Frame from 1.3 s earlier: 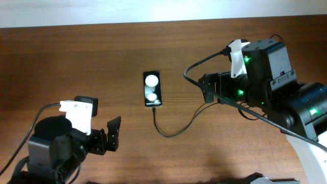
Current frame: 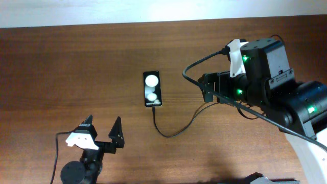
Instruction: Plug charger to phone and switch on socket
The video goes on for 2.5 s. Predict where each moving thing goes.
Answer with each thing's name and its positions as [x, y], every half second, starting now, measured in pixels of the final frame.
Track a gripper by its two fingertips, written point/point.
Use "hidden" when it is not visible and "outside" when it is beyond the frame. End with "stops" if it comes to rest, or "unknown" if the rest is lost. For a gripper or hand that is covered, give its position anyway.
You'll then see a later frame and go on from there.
robot's left gripper: [91, 116]/[118, 117] [86, 120]/[108, 114] stops
robot's right gripper: [199, 82]/[229, 77] [199, 82]/[229, 77] [199, 82]/[229, 77] [212, 103]/[239, 100] [223, 123]/[248, 121] [214, 115]/[237, 111]

